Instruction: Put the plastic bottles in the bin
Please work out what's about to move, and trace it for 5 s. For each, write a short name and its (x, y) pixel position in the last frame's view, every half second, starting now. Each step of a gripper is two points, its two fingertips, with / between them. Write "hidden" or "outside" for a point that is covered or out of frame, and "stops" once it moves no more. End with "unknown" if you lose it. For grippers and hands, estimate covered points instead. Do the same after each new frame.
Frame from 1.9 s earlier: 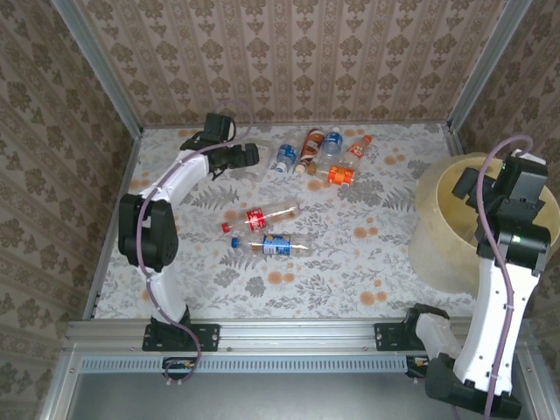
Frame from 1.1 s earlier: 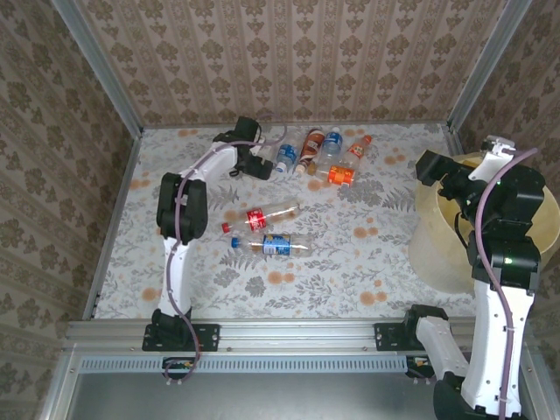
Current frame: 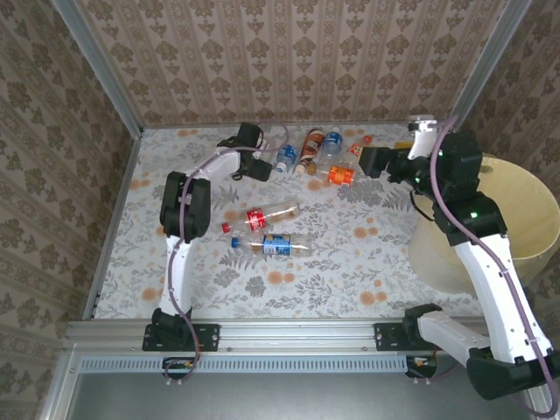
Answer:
clear square bottle with pale label: (255, 160) (246, 158) (260, 155) (273, 152) (287, 149) (297, 147) (319, 141) (373, 144) (453, 169) (501, 184) hidden
robot's left gripper: (243, 165)/(264, 171) (233, 170)/(256, 175) (246, 156)/(271, 163) (259, 158)/(285, 169) (272, 158)/(296, 172) (281, 158)/(303, 173) (289, 147)/(315, 165) (272, 132)/(300, 145) (268, 133)/(298, 138) (263, 130)/(295, 133) (262, 132)/(293, 134)
robot's right gripper: (364, 147)/(396, 144) (324, 146)/(354, 142) (318, 136)/(346, 139) (302, 138)/(326, 143) (288, 138)/(307, 140) (294, 139)/(307, 141) (306, 134)/(320, 134) (372, 119)/(390, 120) (465, 137)/(488, 144) (513, 172)/(538, 184) (498, 171)/(533, 190)

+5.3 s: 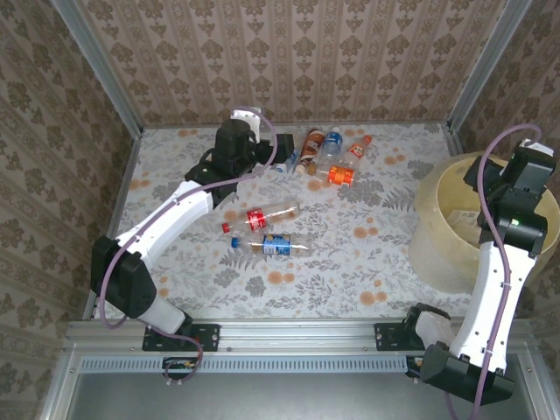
wide bottle with orange label and gold cap: (333, 173) (333, 173) (333, 173) (334, 174) (334, 175) (329, 182) (328, 184) (342, 168) (386, 147) (451, 159) (516, 171)
robot's left gripper: (256, 134)/(287, 133) (235, 149)/(264, 139) (204, 166)/(230, 149) (201, 177)/(226, 158) (199, 181)/(223, 162) (198, 182)/(223, 162) (198, 182)/(223, 163) (203, 182)/(227, 164) (221, 177)/(246, 160) (228, 171)/(253, 155) (230, 166)/(255, 150)
robot's right gripper: (487, 166)/(523, 184) (448, 147)/(485, 163) (346, 132)/(380, 131) (324, 165)/(352, 157) (322, 174)/(342, 159) (321, 190)/(338, 174) (321, 193)/(334, 181) (329, 176)/(343, 166) (371, 146)/(391, 139) (441, 147)/(465, 150) (499, 177)/(526, 186)

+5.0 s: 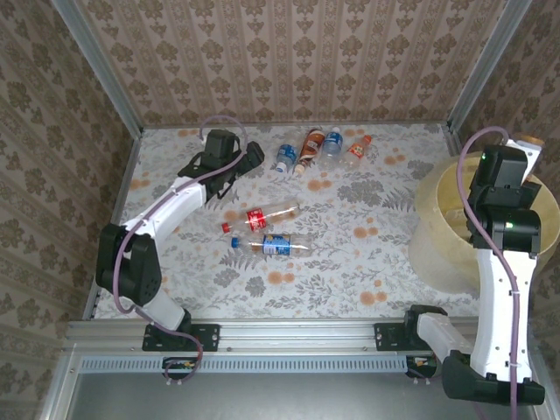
wide bottle with orange label and gold cap: (516, 171) hidden hidden (506, 229) stops
clear bottle with blue label and white cap: (288, 151) (288, 151) (288, 151) (288, 151) (288, 151) (288, 151) (287, 150) (278, 151) (272, 155) (289, 151) (305, 146)
robot's left gripper: (230, 166)/(256, 150) (234, 169)/(259, 153) (235, 169)/(260, 154) (249, 163)/(275, 153) (268, 152)/(293, 153) (276, 149)/(297, 153) (281, 153)/(298, 156) (267, 157)/(283, 158) (265, 160)/(281, 160) (286, 158)/(301, 159) (306, 150)/(314, 154)
robot's right gripper: (500, 178)/(527, 187) (514, 198)/outside (473, 171)/(519, 188) (401, 146)/(442, 153) (350, 151)/(384, 152) (347, 154)/(381, 156) (348, 157)/(382, 158) (347, 163)/(381, 164) (342, 164)/(375, 166) (335, 160)/(364, 163) (320, 154)/(341, 157)

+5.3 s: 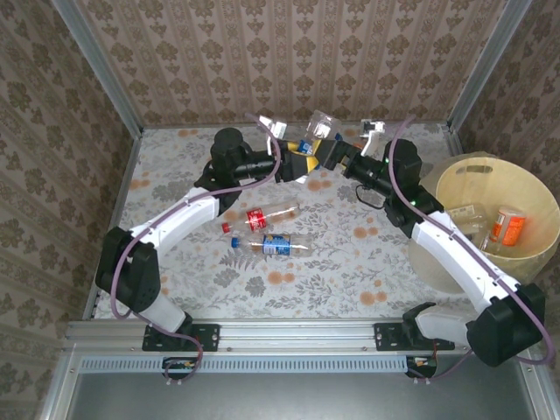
clear bottle with blue label and white cap: (315, 144) (319, 150) (319, 153) (368, 156) (417, 159) (466, 162) hidden hidden hidden (508, 234) (508, 234)
robot's left gripper: (314, 149)/(319, 156) (320, 154)/(323, 161) (319, 155)/(326, 165) (302, 148)/(318, 159) (276, 147)/(301, 150) (268, 149)/(295, 150) (263, 146)/(291, 143) (262, 149)/(289, 144) (258, 152)/(285, 146) (253, 160)/(280, 150) (244, 168)/(270, 156)
robot's right gripper: (316, 143)/(333, 148) (315, 129)/(329, 133) (318, 134)/(329, 136) (355, 131)/(371, 132) (413, 136)/(434, 137) (467, 142)/(492, 147) (505, 173)/(531, 180) (519, 190)/outside (494, 186)/(542, 202) (434, 161)/(479, 169) (341, 148)/(377, 143)

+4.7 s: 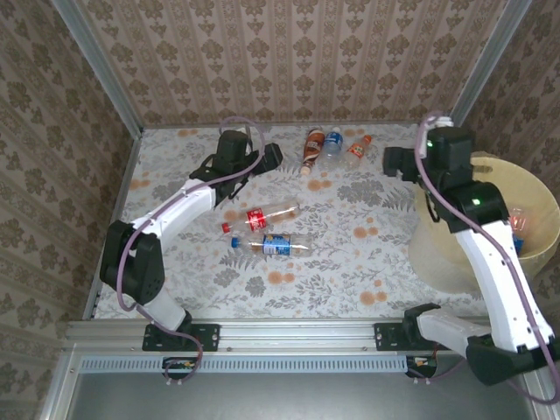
small bottle with orange cap: (355, 152) hidden hidden hidden hidden hidden hidden (363, 141) (386, 126) (435, 134) (473, 159)
robot's left gripper: (249, 160)/(275, 149) (238, 173)/(265, 162) (227, 179)/(253, 165) (219, 180)/(244, 165) (218, 180)/(243, 165) (217, 181)/(242, 165) (217, 181)/(242, 165) (222, 183)/(245, 167) (246, 173)/(271, 161) (253, 173)/(278, 162) (255, 163)/(280, 151)
robot's right gripper: (394, 151)/(436, 153) (323, 152)/(356, 146) (326, 152)/(355, 155) (344, 144)/(369, 155) (346, 149)/(367, 159) (348, 151)/(366, 160) (351, 162)/(366, 168) (352, 156)/(368, 159) (368, 144)/(385, 143) (425, 147)/(445, 150) (464, 176)/(487, 185)

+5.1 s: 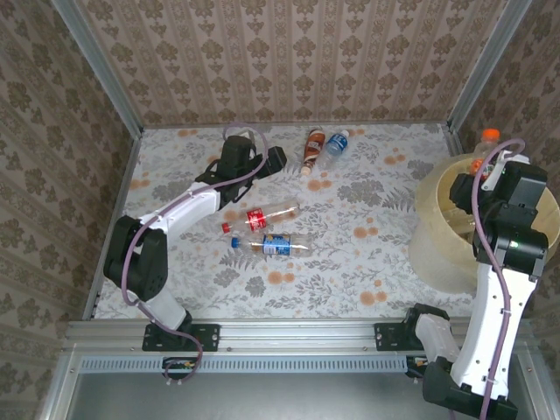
small bottle with orange cap: (480, 164) (458, 217) hidden hidden hidden hidden hidden hidden hidden hidden hidden
brown coffee bottle: (312, 150) (312, 150) (312, 150) (312, 150) (312, 150) (312, 150) (312, 150) (306, 153) (297, 153) (293, 145) (297, 136)
robot's left gripper: (255, 164)/(280, 152) (258, 165)/(282, 152) (258, 166)/(283, 154) (274, 163)/(299, 154) (290, 162)/(313, 159) (298, 163)/(316, 165) (301, 167)/(315, 169) (300, 167)/(310, 168) (287, 174)/(296, 175) (283, 167)/(292, 167) (296, 162)/(303, 162)
robot's right gripper: (467, 181)/(490, 189) (461, 189)/(493, 200) (453, 180)/(492, 194) (419, 141)/(450, 145) (365, 148)/(395, 145) (366, 148)/(398, 144) (370, 150)/(403, 146) (371, 153)/(405, 149) (347, 169)/(377, 164) (335, 165)/(363, 162) (320, 151)/(342, 153)

